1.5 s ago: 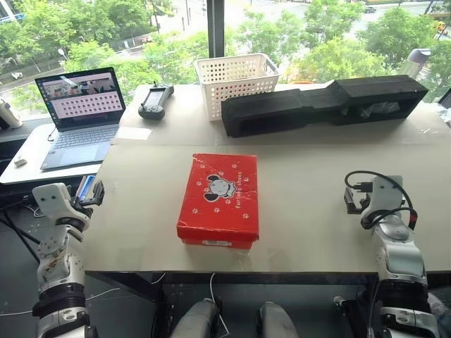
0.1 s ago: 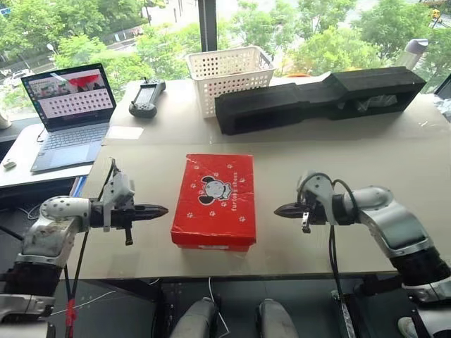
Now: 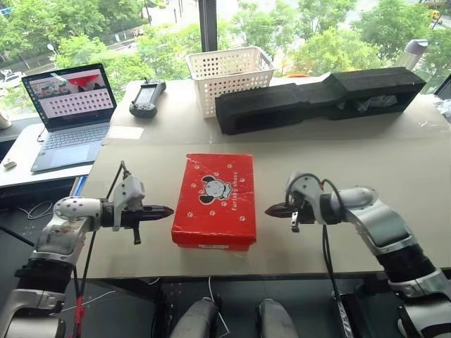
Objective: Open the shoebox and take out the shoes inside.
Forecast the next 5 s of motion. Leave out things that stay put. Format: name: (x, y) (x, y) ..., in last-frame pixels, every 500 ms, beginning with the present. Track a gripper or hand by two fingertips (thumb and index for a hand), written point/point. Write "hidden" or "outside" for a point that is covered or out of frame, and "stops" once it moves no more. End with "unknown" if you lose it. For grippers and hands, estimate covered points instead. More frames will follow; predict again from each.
red shoebox with hinged lid: (217, 201) (244, 197) (270, 193) (280, 190) (276, 189) (273, 189) (273, 189) (273, 187) (277, 180) (246, 181) (238, 185)
left gripper: (174, 211)/(173, 213) (204, 208)/(203, 210) (233, 205)/(233, 207) (235, 200)/(234, 202) (212, 200)/(212, 202) (187, 223)/(186, 225) (198, 237)/(197, 239) (201, 236)/(200, 239) (203, 235)/(202, 238) (204, 235)/(203, 237) (201, 230)/(200, 232)
right gripper: (265, 213)/(266, 211) (284, 199)/(285, 197) (303, 185)/(304, 183) (312, 180)/(312, 178) (312, 183)/(313, 181) (315, 195)/(316, 193) (305, 193)/(305, 191) (300, 183)/(300, 181) (300, 166)/(300, 163) (234, 88)/(235, 85) (244, 102)/(246, 99)

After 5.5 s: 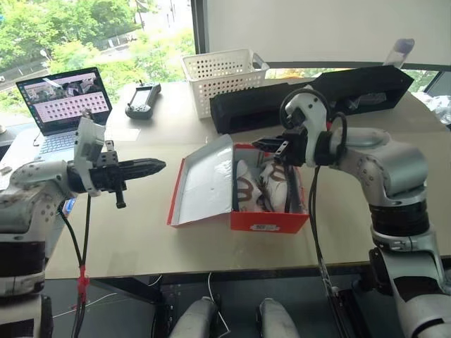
small white sneaker: (276, 187) (276, 187) (276, 187) (276, 187) (276, 187) (276, 187) (274, 185) (290, 169) (337, 134) (344, 143) (338, 157)
left gripper: (166, 163)/(166, 165) (185, 163)/(184, 165) (193, 168)/(192, 170) (198, 175)/(197, 177) stops
right gripper: (252, 144)/(253, 142) (266, 165)/(271, 161) (271, 181)/(288, 169) (261, 183)/(278, 170) (260, 190)/(268, 174) (259, 197)/(259, 178) (258, 192)/(255, 178) (279, 165)/(279, 160) (335, 126)/(336, 121) (342, 136)/(344, 132) (335, 151)/(338, 147)
human hand on the left: outside outside outside outside outside outside outside outside outside (2, 96)/(16, 89) (1, 124)/(34, 115)

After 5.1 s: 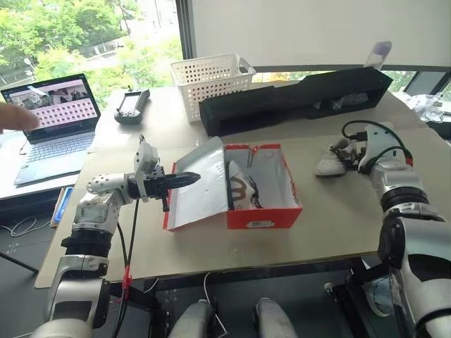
small white sneaker: (338, 158) (347, 166) stops
small white sneaker: (247, 189) (247, 189) (247, 189) (247, 189) (247, 189) (245, 187) (250, 176) (303, 142) (379, 139) (386, 167) (386, 167)
right gripper: (335, 152)/(338, 147) (359, 156)/(362, 140) (271, 131)/(274, 127) (239, 181)/(245, 174) (238, 191)/(245, 184) (239, 188)/(242, 184) (245, 176)/(247, 172) (299, 142)/(301, 138) (372, 137)/(374, 133) (371, 166)/(373, 162) (369, 165)/(372, 161)

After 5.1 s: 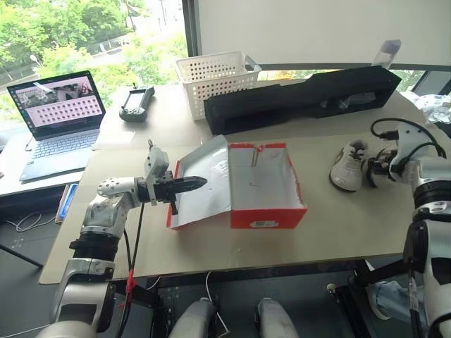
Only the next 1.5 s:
left gripper: (207, 180)/(206, 182) (207, 178)/(206, 180) (180, 164)/(179, 166) (111, 168)/(109, 169)
right gripper: (369, 165)/(371, 161) (373, 130)/(394, 123) (328, 151)/(353, 142) (317, 174)/(341, 169)

